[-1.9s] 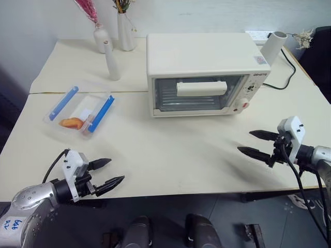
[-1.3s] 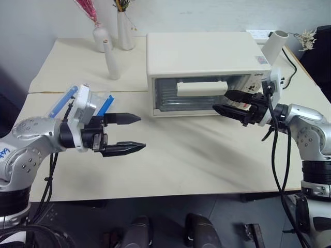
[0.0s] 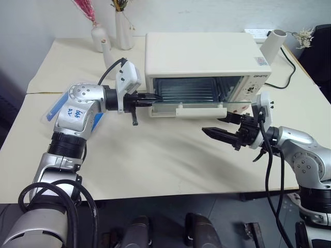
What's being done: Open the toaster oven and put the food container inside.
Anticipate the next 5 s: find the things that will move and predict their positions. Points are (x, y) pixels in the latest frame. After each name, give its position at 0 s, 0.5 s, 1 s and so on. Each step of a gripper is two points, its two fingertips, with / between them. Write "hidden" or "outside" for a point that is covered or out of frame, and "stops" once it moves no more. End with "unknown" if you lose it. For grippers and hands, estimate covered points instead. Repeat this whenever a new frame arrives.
clear food container with blue clips and chicken pieces: (79, 110) (85, 108) (85, 108) (85, 108) (88, 106) (88, 107) (87, 110) (82, 116) (111, 127) (163, 129) (192, 131)
glass toaster oven door with white handle: (197, 107) (200, 122) (197, 136) stops
left gripper: (161, 97)/(163, 99) (169, 115)/(171, 117) (166, 134)/(168, 136) (102, 106)/(114, 110) (65, 116)/(79, 110) (71, 125)/(80, 122) (77, 129)/(81, 128) (71, 135)/(74, 133) (88, 133)/(89, 131) (133, 126)/(135, 125) (160, 124)/(162, 122)
right gripper: (216, 118)/(202, 129) (250, 139)/(239, 153) (244, 113)/(233, 134) (217, 102)/(210, 125) (211, 95)/(204, 119) (212, 95)/(205, 120) (217, 92)/(209, 116) (219, 89)/(210, 113) (233, 103)/(223, 124) (249, 112)/(236, 131) (260, 118)/(244, 135)

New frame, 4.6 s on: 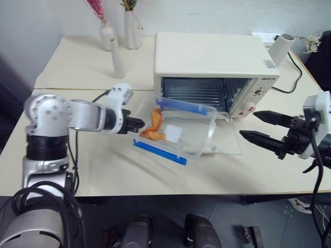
clear food container with blue clips and chicken pieces: (174, 129) (197, 131) (194, 121) (200, 123) (200, 117) (200, 109) (201, 102) (198, 91) stops
glass toaster oven door with white handle: (198, 136) (198, 136) (198, 136) (198, 136) (198, 136) (198, 136) (198, 136) (196, 135) (196, 135) (193, 135) (200, 108)
left gripper: (143, 125)/(145, 123) (164, 123)/(166, 122) (168, 114)/(171, 112) (156, 96)/(159, 98) (160, 111)/(163, 113) (168, 117)/(171, 119) (176, 122)/(178, 125) (175, 103)/(177, 105) (147, 107)/(149, 115) (138, 106)/(138, 132) (139, 105)/(139, 131)
right gripper: (252, 113)/(239, 132) (262, 119)/(246, 136) (264, 118)/(247, 134) (261, 124)/(248, 144) (242, 129)/(236, 141) (228, 127)/(224, 133) (213, 124)/(211, 126) (210, 104)/(209, 106) (229, 138)/(227, 140) (231, 161)/(229, 163) (241, 118)/(238, 120)

